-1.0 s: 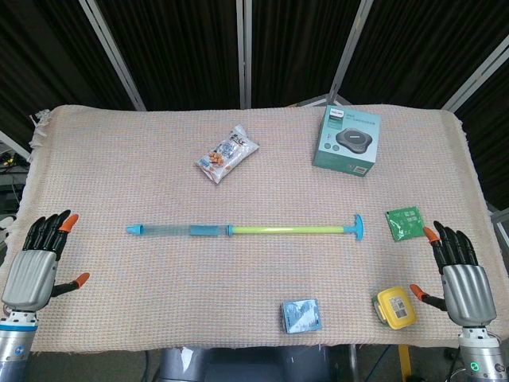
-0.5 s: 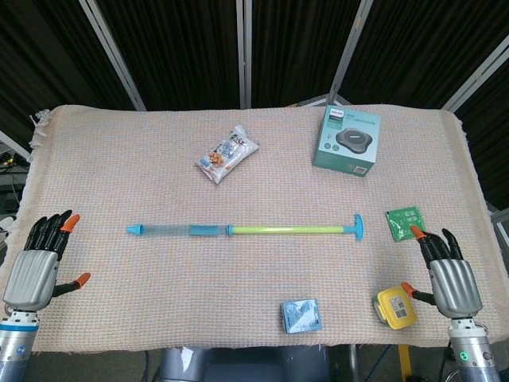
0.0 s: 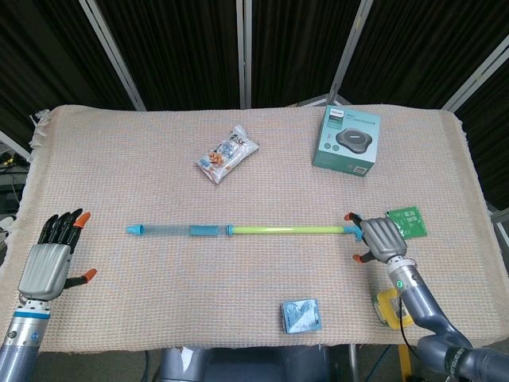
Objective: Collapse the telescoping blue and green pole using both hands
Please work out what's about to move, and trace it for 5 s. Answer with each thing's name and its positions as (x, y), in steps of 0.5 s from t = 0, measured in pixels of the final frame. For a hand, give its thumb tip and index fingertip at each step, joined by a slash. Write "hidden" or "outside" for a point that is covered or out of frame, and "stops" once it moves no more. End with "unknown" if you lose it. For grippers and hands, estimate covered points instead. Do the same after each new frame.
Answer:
left hand: (95, 271)/(89, 213) (96, 270)/(91, 213) (97, 270)/(91, 213) (99, 267)/(95, 212) (114, 254)/(114, 206) (138, 235)/(144, 213) (144, 234)/(150, 215) (147, 231)/(151, 219) (157, 228)/(162, 216) (185, 230)/(190, 218) (187, 232)/(193, 212)
right hand: (354, 256)/(345, 218) (346, 239)/(344, 223) (339, 236)/(336, 224) (335, 234)/(333, 225) (335, 235)/(333, 226) (338, 234)/(336, 225) (338, 233)/(336, 225) (338, 232)/(336, 224) (328, 230)/(326, 222) (304, 229)/(302, 221) (302, 232)/(298, 216)

